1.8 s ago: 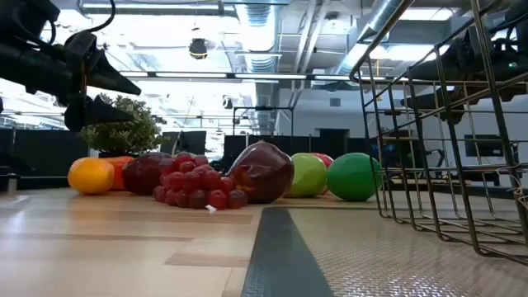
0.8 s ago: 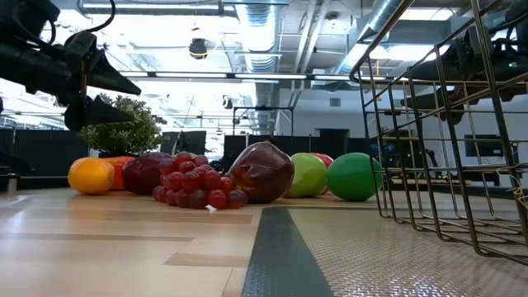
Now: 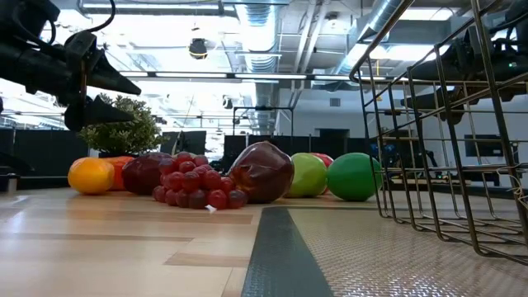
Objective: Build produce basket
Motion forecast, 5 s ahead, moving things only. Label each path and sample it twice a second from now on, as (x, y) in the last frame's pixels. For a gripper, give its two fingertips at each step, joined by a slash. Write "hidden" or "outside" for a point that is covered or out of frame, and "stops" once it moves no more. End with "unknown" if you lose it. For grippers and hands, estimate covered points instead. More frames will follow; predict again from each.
robot's left gripper: (132, 119)/(139, 95) (131, 119)/(143, 91) (131, 120)/(143, 90) (128, 121)/(143, 91) (128, 122)/(143, 90) (135, 112)/(146, 76) (140, 50)/(133, 10) (135, 23)/outside outside (173, 20)/outside (172, 21)/outside
robot's right gripper: (402, 81)/(400, 107) (402, 81)/(400, 107) (402, 81)/(400, 107) (402, 81)/(400, 107) (401, 73)/(400, 106) (399, 70)/(401, 111) (399, 61)/(402, 102) (400, 60)/(402, 101) (390, 2)/(400, 39) (334, 74)/(362, 93) (299, 131)/(330, 144)

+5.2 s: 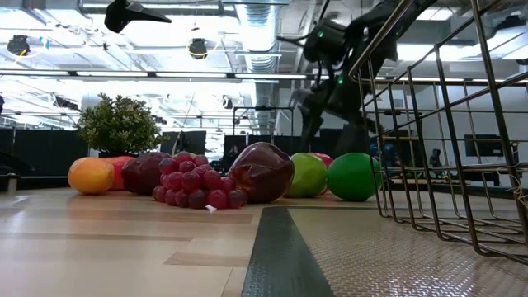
bright red round fruit: (315, 173) (311, 173) (308, 173) (306, 170) (309, 125) hidden hidden hidden hidden hidden hidden
robot's left gripper: (172, 21)/outside (172, 21)/outside (171, 24)/outside (171, 24)/outside (171, 24)/outside (170, 25)/outside (170, 26)/outside (168, 27)/outside (168, 28)/outside (165, 32)/outside (165, 32)/(181, 0)
robot's right gripper: (300, 149)/(332, 159) (292, 166)/(324, 175) (294, 169)/(322, 176) (295, 168)/(319, 175) (297, 113)/(318, 130) outside/(428, 14) outside outside outside outside outside

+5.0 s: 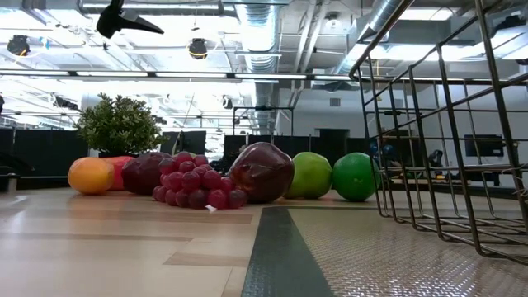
dark red apple: (261, 172) (261, 172) (261, 172) (261, 172) (261, 172) (261, 172) (262, 172) (262, 172) (273, 99) hidden hidden
robot's left gripper: (165, 32)/(181, 0) (164, 33)/(181, 2) (164, 34)/(180, 3) (162, 37)/(179, 7) stops
robot's right gripper: outside outside (422, 5)/(403, 51) (307, 70)/(288, 82) (254, 106)/(228, 114) (267, 146)/(230, 149) (277, 168)/(241, 169) (267, 169)/(243, 169) (259, 92)/(246, 101) outside outside

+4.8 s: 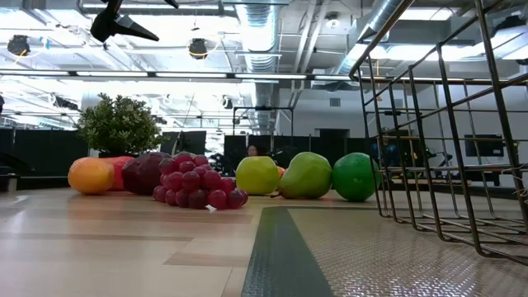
green pear: (306, 176) (306, 176) (306, 176) (306, 176) (306, 176) (306, 176) (306, 176) (306, 176) (306, 176) (306, 176) (318, 176)
green lime: (356, 177) (356, 177) (356, 177) (356, 177) (356, 177) (356, 177) (356, 177) (356, 177) (356, 177) (356, 177) (383, 178)
robot's left gripper: (160, 39)/(178, 10) (158, 40)/(177, 12) (156, 40)/(175, 15) (155, 40)/(175, 15) (155, 41)/(175, 16) (151, 44)/(173, 21) (156, 50)/(179, 27) (150, 38)/(168, 10) (136, 34)/(152, 5) (135, 35)/(152, 7) (133, 37)/(151, 10)
robot's right gripper: outside outside outside outside outside outside outside outside/(467, 12) (344, 57)/(347, 72) (306, 136)/(291, 134) (313, 180)/(291, 175)

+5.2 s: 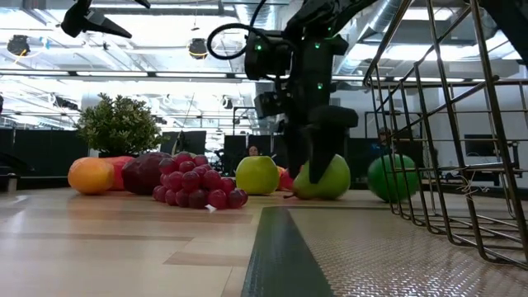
green pear: (323, 177) (341, 177) (351, 176) (349, 110) (356, 42) hidden hidden (525, 125) (517, 142) (504, 148) (501, 148)
green lime: (394, 178) (428, 177) (416, 178) (400, 178) stops
robot's right gripper: (314, 184)/(294, 179) (335, 199)/(317, 194) (332, 195)/(324, 193) (315, 121)/(313, 124) outside/(334, 8) outside outside outside/(497, 113) outside/(495, 164) (513, 172)/(472, 170) (514, 173)/(472, 172)

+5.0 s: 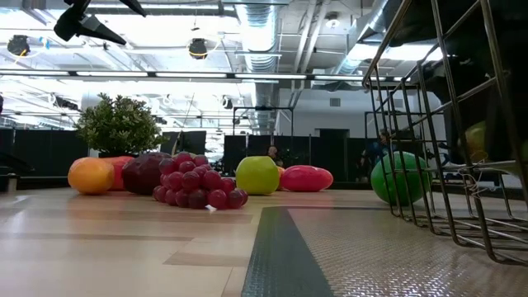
green pear: (501, 148) (500, 153) (507, 159) (514, 166) (518, 170) hidden hidden hidden hidden hidden hidden
robot's right gripper: (514, 173)/(472, 172) outside/(490, 183) outside/(487, 158) outside/(489, 94) outside/(491, 99) outside outside (252, 17)/(263, 41) (201, 105)/(227, 121) (172, 139)/(201, 149) (175, 152)/(204, 161)

